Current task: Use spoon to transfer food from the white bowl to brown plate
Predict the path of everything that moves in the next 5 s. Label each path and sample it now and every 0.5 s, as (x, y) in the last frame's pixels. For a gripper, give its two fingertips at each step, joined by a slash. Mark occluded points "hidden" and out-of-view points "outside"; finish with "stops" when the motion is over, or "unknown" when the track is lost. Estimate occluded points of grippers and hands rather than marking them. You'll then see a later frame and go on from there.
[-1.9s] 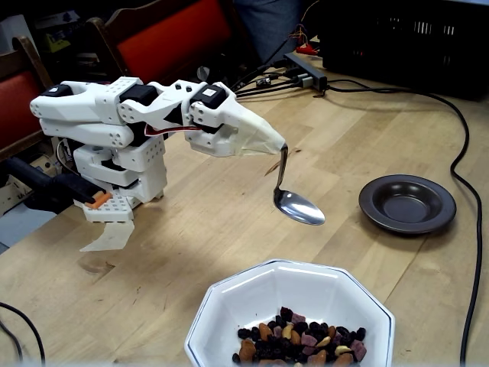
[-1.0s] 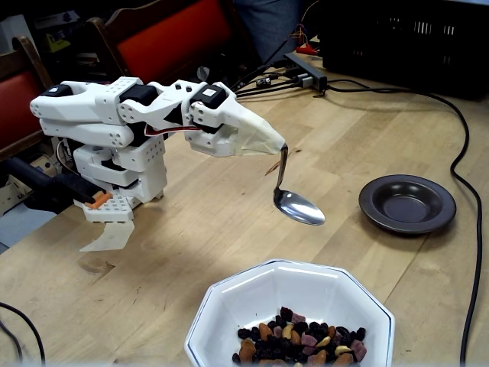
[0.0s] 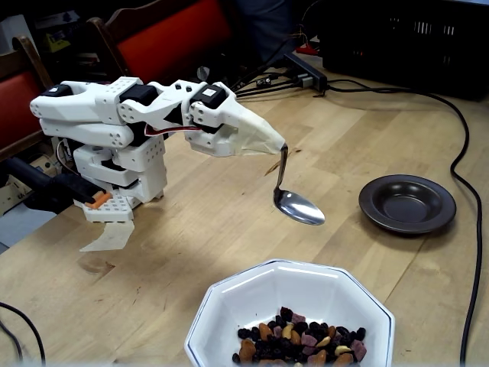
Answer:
bent metal spoon: (294, 197) (294, 197) (294, 197) (294, 197) (309, 178) (324, 158) (326, 153) (277, 207) (241, 248) (215, 279) (188, 311)
robot gripper: (285, 143)/(280, 151) (285, 143)/(280, 151) (285, 143)/(280, 151) (285, 143)/(280, 151) (299, 120)/(295, 128) (314, 97)/(309, 106) (318, 88)/(313, 98) (282, 138)/(274, 146) (256, 179)/(247, 185) (236, 213)/(227, 217) (217, 247)/(206, 249)

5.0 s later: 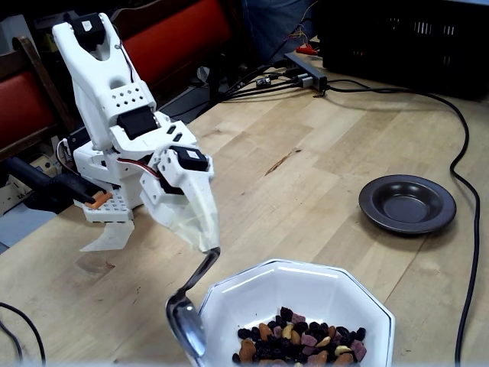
bent metal spoon: (188, 311) (240, 292) (256, 284) (272, 284) (260, 297) (247, 309) (244, 320) (252, 326) (253, 325) (248, 330) (246, 333)
robot gripper: (217, 247)/(206, 249) (260, 228)/(250, 232) (271, 216)/(261, 222) (282, 214)/(272, 220) (276, 231)/(266, 236) (270, 248)/(261, 253) (272, 262)/(263, 266) (281, 268)/(272, 272) (284, 267)/(275, 271) (283, 277)/(275, 281) (283, 281)/(274, 285)

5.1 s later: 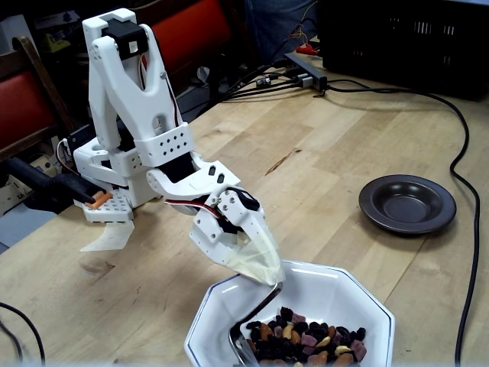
bent metal spoon: (246, 333) (254, 336) (294, 313) (313, 302) (319, 289) (315, 285) (313, 268) (300, 241) (305, 207) (334, 170) (350, 135)
white octagonal bowl: (290, 324) (290, 324) (295, 320) (301, 316) (306, 313) stops
portion of nuts and dried fruit: (286, 342) (287, 342) (311, 323) (324, 311) (329, 300) (325, 297) (323, 280) (309, 253) (315, 219) (344, 180) (359, 143)
robot gripper: (283, 281)/(274, 284) (282, 278)/(272, 283) (309, 255)/(300, 260) (321, 244)/(313, 249) (319, 232)/(312, 238) (312, 226)/(304, 233) (309, 207)/(301, 214) (295, 178)/(287, 186) (298, 146)/(291, 154) (324, 113)/(320, 122) (339, 83)/(336, 92)

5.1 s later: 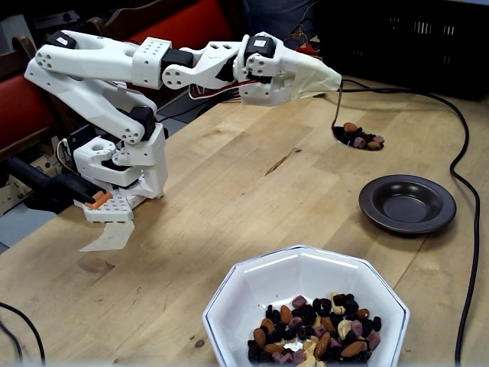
bent metal spoon: (352, 130) (352, 126) (353, 133) (360, 143) (373, 147) (378, 121) (381, 112) (385, 126) (388, 139) (387, 146) (384, 161)
portion of nuts and dried fruit: (361, 138) (361, 134) (361, 141) (371, 158) (394, 179) (407, 192) (410, 195) stops
robot gripper: (341, 79)/(338, 88) (342, 75)/(339, 84) (345, 81)/(341, 90) (355, 92)/(351, 101) (372, 95)/(368, 105) (374, 72)/(370, 80) (374, 63)/(371, 72) (379, 74)/(376, 83) (382, 86)/(379, 94) (383, 93)/(380, 102) (384, 109)/(380, 117)

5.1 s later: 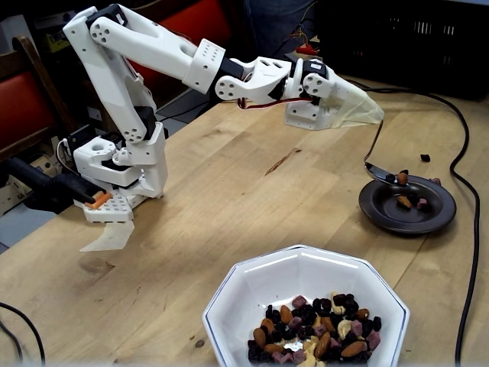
bent metal spoon: (383, 166) (385, 171) (390, 172) (387, 172) (391, 133) (345, 158) (317, 161) (298, 169) (291, 182) (285, 195) (284, 198)
robot gripper: (384, 114)/(380, 122) (384, 118)/(380, 126) (384, 118)/(380, 125) (384, 118)/(380, 125) (382, 77)/(379, 86) (340, 96)/(335, 105) (310, 102)/(306, 111) (289, 111)/(284, 121) (280, 124)/(274, 134) (271, 137)/(264, 147) (268, 140)/(262, 149)

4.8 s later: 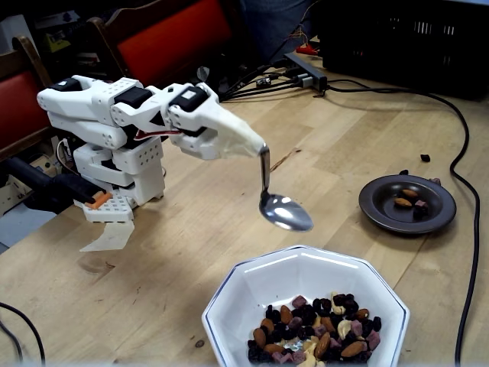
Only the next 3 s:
bent metal spoon: (280, 203) (291, 190) (304, 175) (307, 172) stops
robot gripper: (265, 145)/(258, 154) (272, 133)/(267, 142) (285, 120)/(280, 129) (288, 117)/(283, 126) stops

